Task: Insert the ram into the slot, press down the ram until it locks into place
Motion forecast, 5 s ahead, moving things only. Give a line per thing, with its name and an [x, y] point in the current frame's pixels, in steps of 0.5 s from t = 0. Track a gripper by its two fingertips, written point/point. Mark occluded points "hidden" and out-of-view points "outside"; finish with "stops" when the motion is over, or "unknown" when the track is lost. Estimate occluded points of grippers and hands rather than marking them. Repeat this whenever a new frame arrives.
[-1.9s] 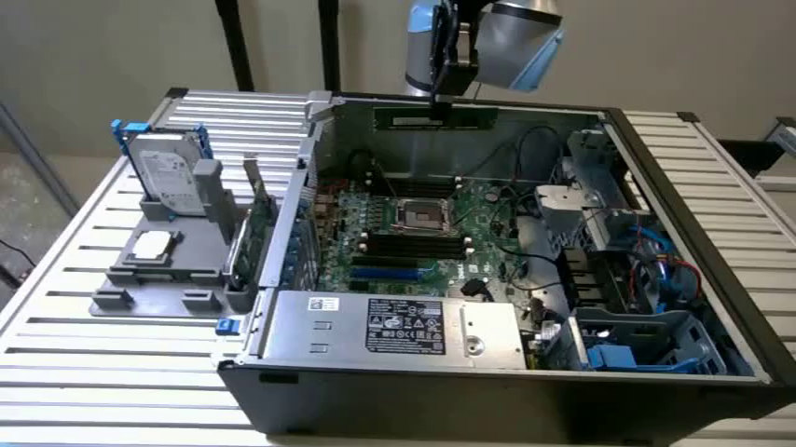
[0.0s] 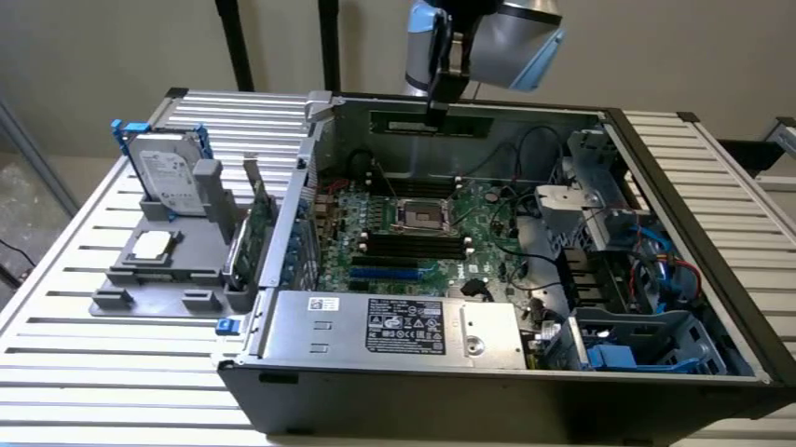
green RAM stick: [430, 124] [429, 129] [429, 136] [429, 144] [429, 152] [429, 160] [429, 168] [429, 176] [428, 183] [427, 190] [425, 197]
gripper: [436, 114]/[436, 116] [434, 120]/[434, 122] [433, 127]/[433, 129] [433, 135]/[433, 136] [433, 142]/[434, 144] [433, 151]/[433, 152] [433, 159]/[433, 161] [432, 168]/[432, 170] [431, 178]/[431, 179] [430, 185]/[430, 186] [429, 191]/[429, 193]

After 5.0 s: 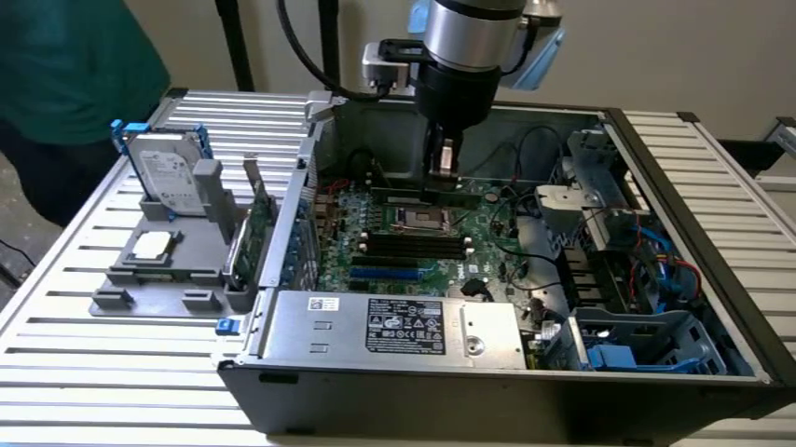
green RAM stick: [425, 197] [424, 204] [423, 209] [423, 215] [422, 221] [420, 227] [419, 232] [417, 237] stops
gripper: [429, 191]/[429, 193] [428, 197]/[428, 199] [427, 203]/[427, 204] [425, 208]/[426, 210] [425, 214]/[425, 215] [423, 219]/[423, 221] [421, 224]/[421, 226] [420, 229]/[420, 231] stops

